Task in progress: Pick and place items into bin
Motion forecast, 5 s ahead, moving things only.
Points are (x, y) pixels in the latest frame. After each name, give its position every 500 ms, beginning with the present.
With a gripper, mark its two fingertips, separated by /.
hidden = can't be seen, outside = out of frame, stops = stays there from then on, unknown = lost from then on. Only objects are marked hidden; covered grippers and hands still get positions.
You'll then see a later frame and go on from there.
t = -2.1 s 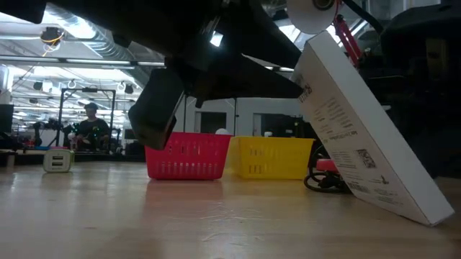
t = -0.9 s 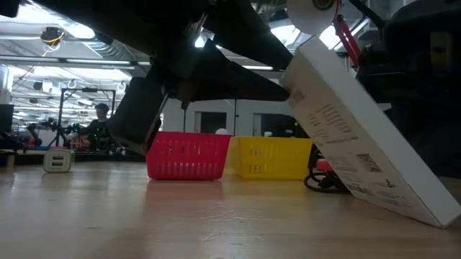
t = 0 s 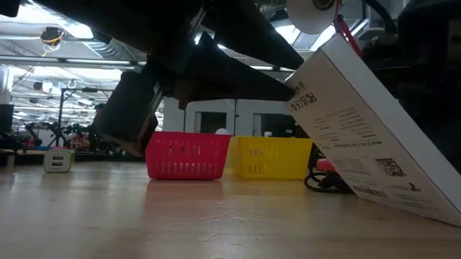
white cardboard box: (377, 133) (382, 135) (375, 132) (311, 90) (248, 47) (197, 58) (171, 92) (174, 102) (174, 113) (174, 123) (170, 132)
robot's left gripper: (295, 62)/(286, 88) (297, 68)/(288, 94) (289, 94)/(284, 106) (262, 71)/(259, 79) (209, 28)/(207, 32) (167, 42)/(165, 45) (149, 72)/(147, 74) (153, 82)/(152, 84) (153, 88)/(151, 92) (153, 88)/(150, 93) (147, 96)/(140, 101)
robot's right gripper: (384, 198)/(384, 198) (384, 197)/(384, 197) (379, 194)/(379, 194) (363, 185)/(363, 185) (338, 161)/(338, 161) (331, 163)/(331, 163) (304, 161)/(304, 161) stops

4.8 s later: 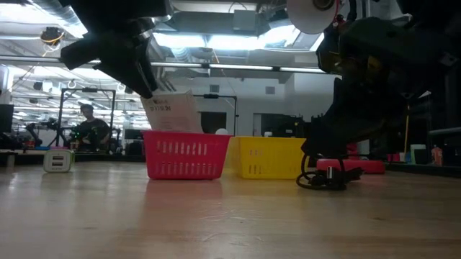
white cardboard box: (174, 128) (164, 138) (164, 138) (168, 138) (171, 137) stops
red plastic basket: (185, 155) (185, 155) (185, 155) (189, 155) (192, 155) (197, 155) stops
robot's left gripper: (153, 88)/(149, 95) (147, 94)/(141, 99) (129, 99)/(126, 101) (128, 107)/(128, 107) (121, 122)/(121, 122) (125, 121)/(125, 121) (119, 120)/(119, 120) (125, 79)/(122, 81) (127, 79)/(117, 87) (129, 99)/(118, 109) (142, 98)/(132, 111)

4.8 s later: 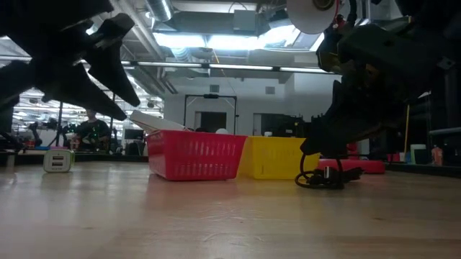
white cardboard box: (175, 137) (174, 137) (172, 137) (176, 134) (182, 127) (189, 118) (184, 116) (176, 122) (174, 126) (175, 133) (179, 143)
red plastic basket: (197, 155) (196, 155) (194, 154) (196, 155) (199, 155) (203, 155) (203, 155) (191, 155) (188, 155) stops
robot's left gripper: (137, 103)/(125, 115) (141, 107)/(130, 120) (145, 118)/(133, 131) (148, 109)/(139, 121) (150, 103)/(147, 108) (155, 86)/(153, 91) (153, 86)/(151, 89) (146, 96)/(144, 98) (147, 94)/(145, 99) (151, 91)/(150, 98) (164, 91)/(162, 97)

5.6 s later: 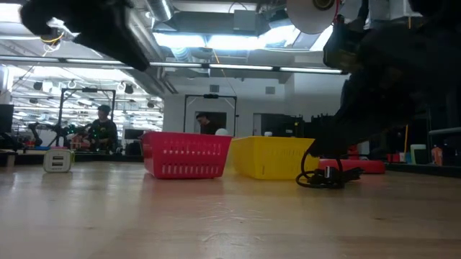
white and green USB charger: (58, 160) (58, 160) (58, 160) (58, 160) (58, 160) (60, 160) (62, 160) (63, 160) (63, 161) (63, 161) (70, 148)
robot's left gripper: (148, 66)/(146, 68) (125, 55)/(125, 55) (103, 89)/(100, 89) (70, 119)/(54, 116) (66, 127)/(54, 128) (61, 139)/(54, 143) (57, 149)/(49, 156) (67, 149)/(58, 156) (69, 148)/(61, 155) (70, 152)/(62, 160) (69, 154)/(60, 159)
robot's right gripper: (307, 163)/(307, 163) (294, 145)/(294, 145) (292, 141)/(292, 141) stops

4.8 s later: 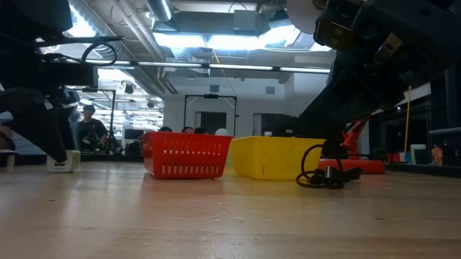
white and green USB charger: (63, 161) (79, 129) (94, 97) (109, 65) (125, 59) (141, 54) (156, 49) (197, 66) (229, 85) (253, 103) (266, 120)
robot's left gripper: (69, 153)/(61, 159) (68, 149)/(57, 154) (91, 111)/(78, 110) (118, 63)/(104, 58) (132, 41)/(117, 33) (144, 35)/(130, 26) (158, 49)/(151, 40) (196, 64)/(191, 58) (235, 82)/(231, 77) (255, 99)/(250, 97) (266, 112)/(263, 112)

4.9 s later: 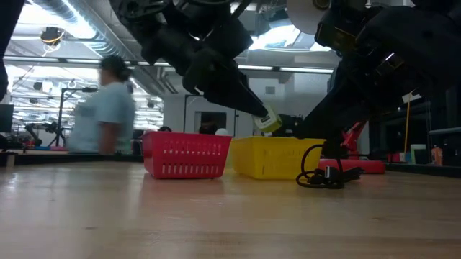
coiled black USB cable: (328, 172) (328, 172) (328, 172) (328, 172) (328, 172) (328, 172) (328, 172) (328, 172) (328, 172) (328, 170) (353, 168)
robot's left gripper: (266, 111)/(263, 111) (263, 116)/(260, 117) (262, 117)/(259, 118) (260, 101)/(255, 100) (204, 59)/(203, 58) (162, 54)/(162, 54) (135, 40)/(135, 40) (127, 39)/(127, 39) (123, 37)/(123, 36) stops
robot's right gripper: (294, 145)/(294, 145) (294, 145)/(294, 145) (294, 146)/(294, 146) (294, 146)/(294, 146) (295, 147)/(295, 147) (306, 158)/(306, 158) (336, 138)/(336, 138) (340, 141)/(339, 140) (343, 146)/(336, 142) (352, 174)/(346, 167) (349, 191)/(343, 184)

